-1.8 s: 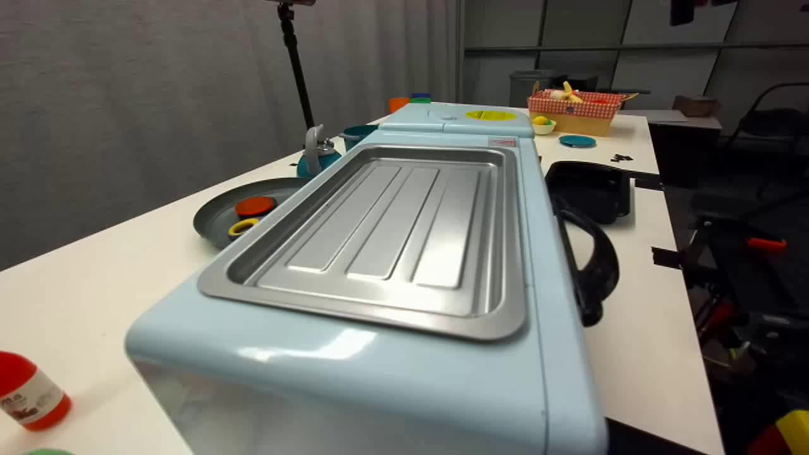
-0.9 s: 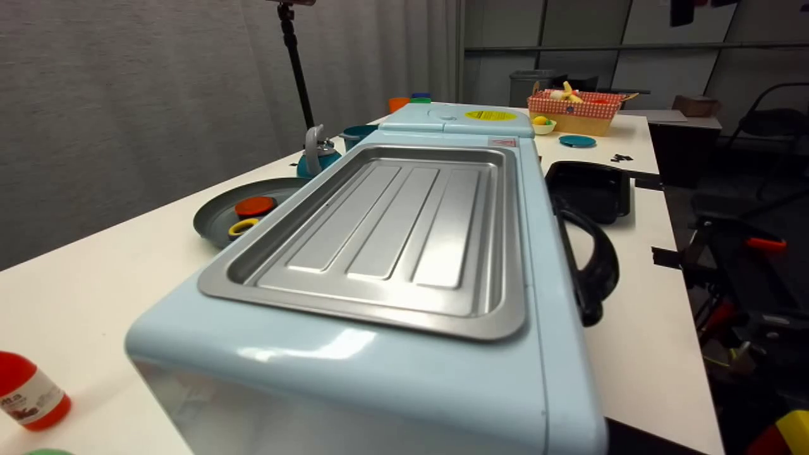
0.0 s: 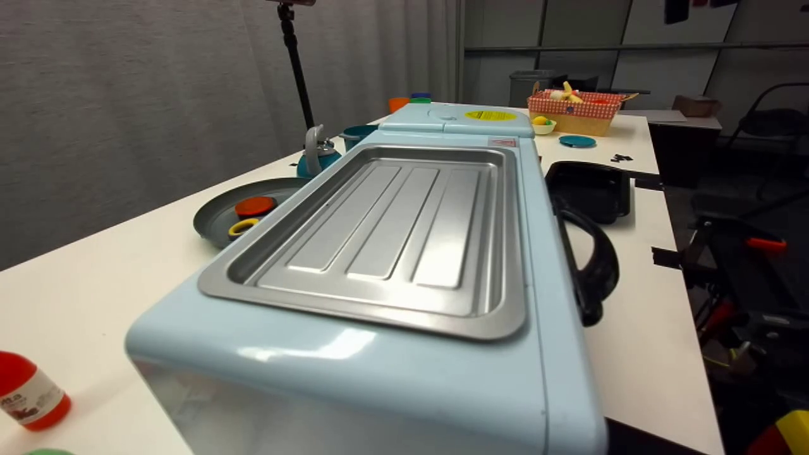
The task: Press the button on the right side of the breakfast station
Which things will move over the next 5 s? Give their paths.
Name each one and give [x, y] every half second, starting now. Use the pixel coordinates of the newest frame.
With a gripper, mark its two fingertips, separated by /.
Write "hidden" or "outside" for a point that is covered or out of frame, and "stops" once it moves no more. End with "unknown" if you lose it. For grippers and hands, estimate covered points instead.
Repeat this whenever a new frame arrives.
gripper: [677, 21]/[722, 7] [644, 16]/[688, 11] [578, 19]/[605, 24] [523, 39]/[536, 50] [488, 48]/[494, 62] [470, 63]/[471, 81] [459, 79]/[458, 94] [459, 91]/[458, 95] [449, 96]/[448, 96] [447, 104]/[447, 104] [454, 113]/[454, 113]

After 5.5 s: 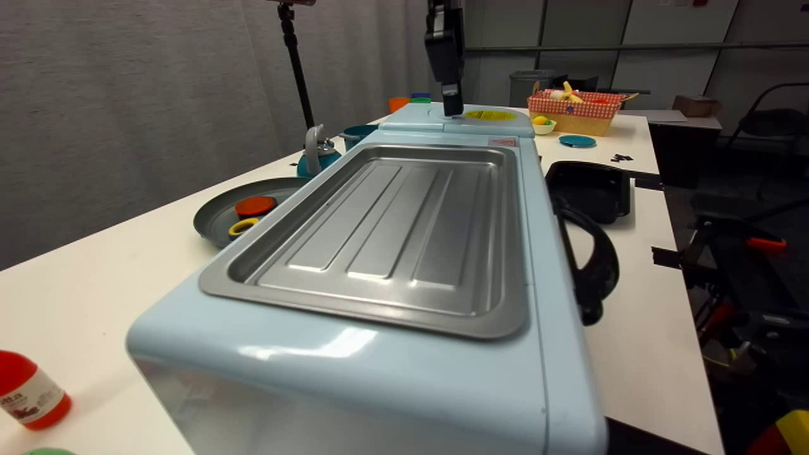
gripper: [454, 114]/[454, 114] [452, 114]/[452, 115] [453, 114]/[452, 114] [461, 113]/[461, 113] [503, 117]/[503, 117] [532, 98]/[532, 98] [536, 50]/[538, 53] [522, 20]/[536, 40] [520, 6]/[542, 36] stops

